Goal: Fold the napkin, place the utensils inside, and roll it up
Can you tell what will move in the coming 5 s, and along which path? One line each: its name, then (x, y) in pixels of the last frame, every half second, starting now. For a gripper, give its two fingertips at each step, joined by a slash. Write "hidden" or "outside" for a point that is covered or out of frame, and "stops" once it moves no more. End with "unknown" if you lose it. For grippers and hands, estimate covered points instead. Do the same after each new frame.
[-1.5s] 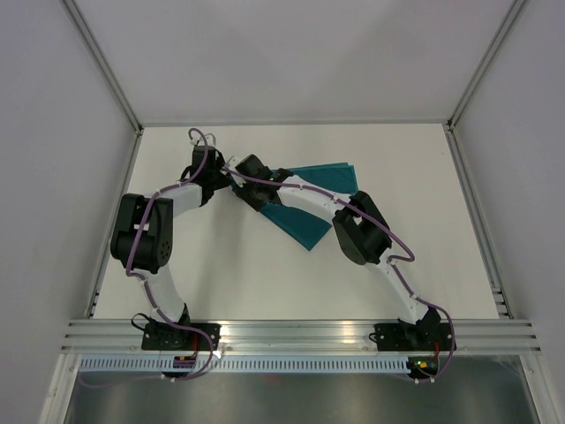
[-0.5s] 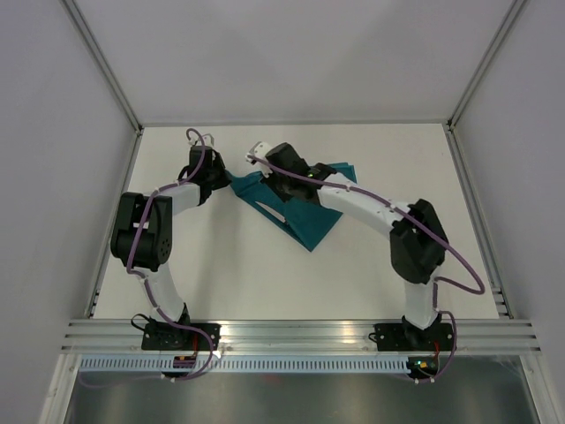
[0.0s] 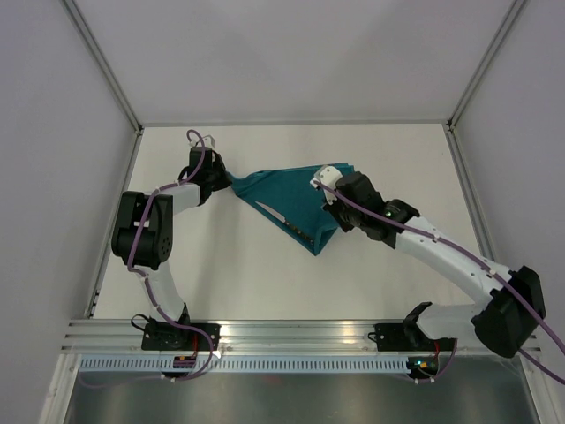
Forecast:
teal cloth napkin: (300, 201) (303, 203) (306, 204) (305, 203) (305, 202) (300, 200) (302, 201) (306, 204) (308, 208) (309, 213) (310, 214)
robot's left gripper: (230, 178)/(230, 178) (230, 178)/(230, 178) (231, 178)/(231, 178) (232, 178)/(232, 178) (230, 178)/(230, 178) (219, 172)/(219, 172) (220, 172)/(220, 172) (221, 172)/(221, 172) (222, 171)/(222, 171) (222, 173)/(229, 170) (217, 151)/(225, 147)
robot's right gripper: (337, 213)/(337, 213) (353, 225)/(353, 225) (321, 210)/(321, 210) (286, 212)/(286, 212) (277, 209)/(277, 209) (303, 216)/(303, 216) (347, 232)/(347, 232) (363, 250)/(363, 250) (365, 270)/(365, 270) (356, 267)/(361, 253) (349, 238)/(354, 230)

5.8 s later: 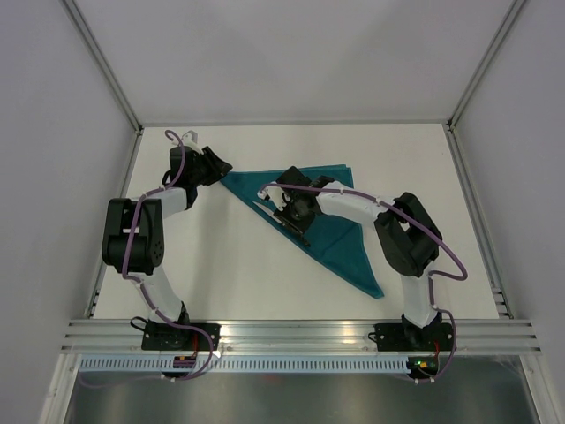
robot's left gripper: (223, 170)/(231, 166) (225, 173)/(231, 169) (227, 178)/(232, 175) (228, 178)/(232, 175) (227, 178)/(231, 175) (227, 178)/(231, 175) (227, 174)/(234, 170) (282, 180)/(294, 185) (355, 266)/(363, 283) (388, 289)/(393, 308) (382, 286)/(386, 302)
robot's right gripper: (296, 233)/(299, 228) (295, 237)/(298, 231) (296, 236)/(298, 234) (297, 236)/(298, 235) (301, 239)/(301, 238) (301, 241)/(302, 240) (300, 237)/(304, 232) (360, 160)/(370, 157) (391, 161)/(401, 160) stops

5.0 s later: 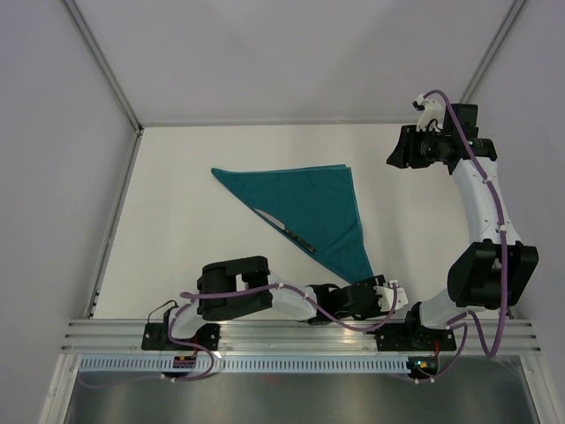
teal cloth napkin: (310, 214) (310, 214) (308, 212) (304, 206) (300, 201) stops
robot's left gripper: (382, 286)/(386, 302) (384, 293)/(384, 293) (381, 274)/(381, 274) (319, 212)/(319, 212) (280, 200)/(280, 200) (269, 197)/(269, 197) (261, 203)/(267, 200) (232, 187)/(243, 180) (208, 177)/(216, 168) (209, 180)/(216, 172) (215, 174)/(216, 172)
robot's right gripper: (388, 160)/(399, 159) (388, 160)/(398, 159) (388, 161)/(398, 160) (388, 161)/(398, 160) (388, 161)/(398, 160) (383, 162)/(394, 161) (380, 164)/(390, 162) (378, 164)/(389, 163) (375, 166)/(386, 164) stops

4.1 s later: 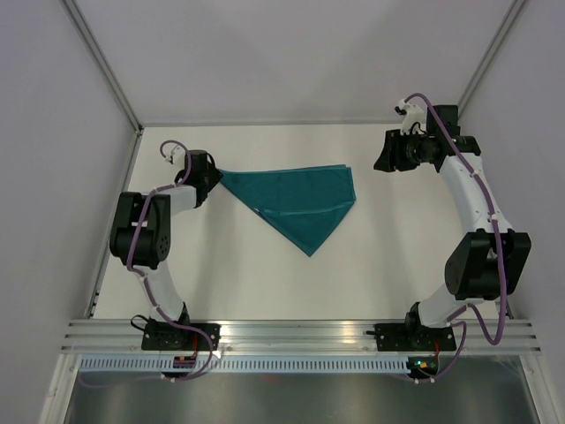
teal cloth napkin: (299, 201) (300, 201) (301, 202) (303, 203) (308, 205) (313, 208) stops
robot's left gripper: (210, 181)/(218, 172) (210, 178)/(216, 171) (217, 172)/(217, 172) (232, 162)/(232, 162) (283, 188)/(283, 188) (296, 207)/(296, 207) (305, 224)/(305, 224) (310, 238)/(310, 238) (312, 243)/(314, 245) (307, 186)/(312, 189) (267, 183)/(267, 183)
robot's right gripper: (375, 166)/(385, 164) (374, 167)/(383, 165) (373, 167)/(383, 165) (374, 168)/(384, 166) (373, 168)/(383, 166) (373, 168)/(383, 166) (369, 169)/(378, 167) (367, 170)/(377, 168) (362, 175)/(371, 172) (361, 219)/(366, 218) (359, 220)/(363, 219)

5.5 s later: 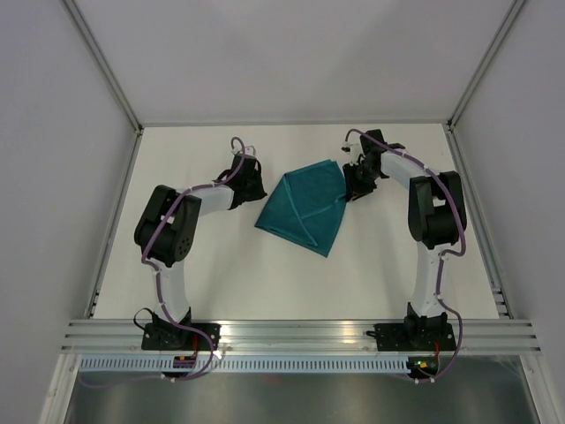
robot's left gripper: (264, 193)/(264, 193) (264, 208)/(264, 208) (238, 192)/(242, 191) (228, 160)/(234, 158) (223, 157)/(230, 155) (223, 159)/(231, 157) (227, 159)/(234, 157) (228, 157)/(236, 156) (234, 161)/(241, 160) (247, 179)/(251, 178) (250, 190)/(250, 190)
robot's right gripper: (347, 200)/(352, 199) (334, 181)/(340, 179) (340, 172)/(347, 168) (322, 197)/(328, 185) (301, 248)/(301, 232) (296, 252)/(296, 236) (295, 244)/(296, 229) (295, 243)/(296, 231) (296, 242)/(297, 236) (298, 240)/(298, 238) (300, 239)/(300, 237)

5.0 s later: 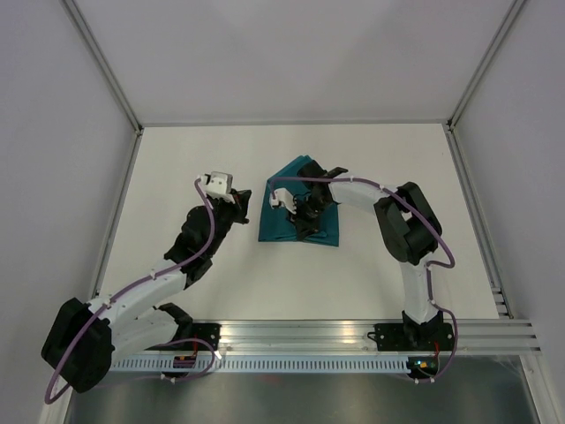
teal cloth napkin: (300, 205) (306, 209) (309, 211) stops
robot's left gripper: (250, 189)/(250, 189) (277, 208)/(281, 212) (294, 238)/(298, 245) (299, 244)/(302, 253) (299, 239)/(302, 251) (300, 234)/(303, 247) (300, 228)/(305, 247) (302, 235)/(304, 246) (305, 244)/(305, 244) (310, 244)/(310, 244) (312, 243)/(312, 243)
robot's right gripper: (300, 239)/(300, 237) (302, 242)/(302, 241) (305, 247)/(305, 246) (305, 247)/(305, 246) (305, 247)/(305, 246) (305, 247)/(305, 246) (305, 247)/(305, 246) (306, 246)/(307, 246) (309, 245)/(309, 244) (319, 230)/(322, 224) (350, 206)/(355, 201)

